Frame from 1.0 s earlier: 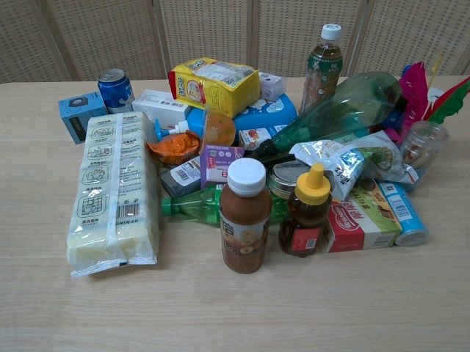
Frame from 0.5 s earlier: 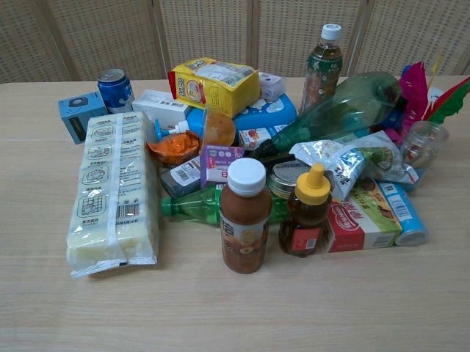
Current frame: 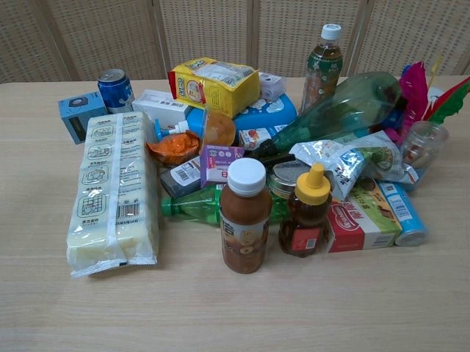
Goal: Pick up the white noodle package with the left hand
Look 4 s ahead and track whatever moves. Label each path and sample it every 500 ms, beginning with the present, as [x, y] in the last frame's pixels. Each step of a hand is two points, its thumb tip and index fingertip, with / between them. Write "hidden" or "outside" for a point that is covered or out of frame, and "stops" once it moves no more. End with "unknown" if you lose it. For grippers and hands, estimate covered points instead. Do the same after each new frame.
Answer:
white noodle package: [115, 191] [115, 191] [121, 189] [123, 188] [124, 188] [121, 188] [110, 174] [85, 116] hidden
orange snack packet: [174, 147] [174, 147] [175, 147] [175, 147] [176, 147] [170, 150] [156, 155] stops
five-fingered robot hand: outside [35, 199]/[90, 129] [75, 195]/[136, 132] [79, 189]/[145, 129] [80, 196]/[152, 142] [89, 203]/[158, 155] [73, 184]/[127, 132] [43, 125]/[100, 65] outside

